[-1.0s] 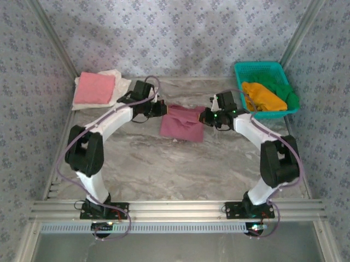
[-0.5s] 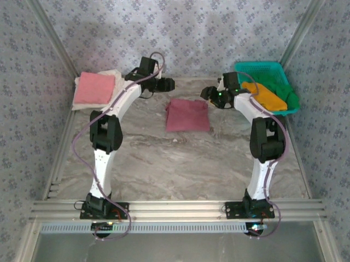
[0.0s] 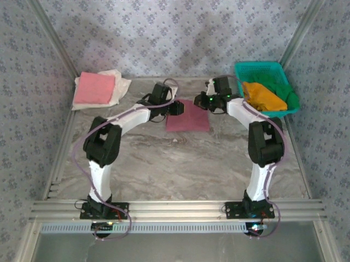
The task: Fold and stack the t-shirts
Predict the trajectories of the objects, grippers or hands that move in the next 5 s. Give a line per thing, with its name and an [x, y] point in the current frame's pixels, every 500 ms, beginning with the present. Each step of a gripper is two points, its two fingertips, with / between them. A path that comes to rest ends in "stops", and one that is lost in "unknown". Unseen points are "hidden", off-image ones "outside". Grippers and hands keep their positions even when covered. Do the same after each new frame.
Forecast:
folded dark pink t-shirt: [188, 115] [187, 116] [186, 116] [185, 117] [182, 118] [182, 118] [182, 118] [184, 120] [173, 115] [151, 102] [135, 96]
robot's left gripper: [180, 108]/[183, 108] [176, 118]/[178, 118] [173, 118]/[176, 118] [174, 98]/[177, 98] [165, 91]/[169, 90] [156, 108]/[166, 103] [161, 122]/[173, 117] [172, 118]/[177, 116] [161, 112]/[162, 111] [141, 94]/[142, 94] [122, 75]/[123, 75]
robot's right gripper: [194, 103]/[195, 103] [197, 103]/[198, 103] [202, 90]/[203, 90] [183, 110]/[184, 110] [183, 120]/[183, 120] [183, 120]/[183, 120] [182, 121]/[182, 121] [181, 121]/[182, 121] [180, 102]/[188, 103] [199, 108]/[207, 110] [202, 107]/[210, 110]

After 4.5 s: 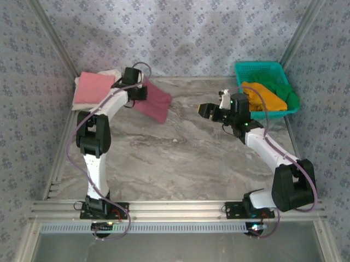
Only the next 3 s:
folded dark pink t-shirt: [151, 102] [135, 96] [118, 91] [101, 86] stops
robot's left gripper: [142, 94]/[142, 94] [122, 75]/[123, 75] [105, 71]/[106, 71] [81, 84]/[97, 84] [53, 88]/[74, 81] [93, 139]/[112, 135] [99, 129]/[117, 127]
robot's right gripper: [198, 108]/[206, 110] [202, 107]/[210, 109] [203, 109]/[211, 111] [206, 109]/[214, 112] [210, 104]/[225, 106] [238, 132]/[258, 135] [235, 127]/[254, 129]

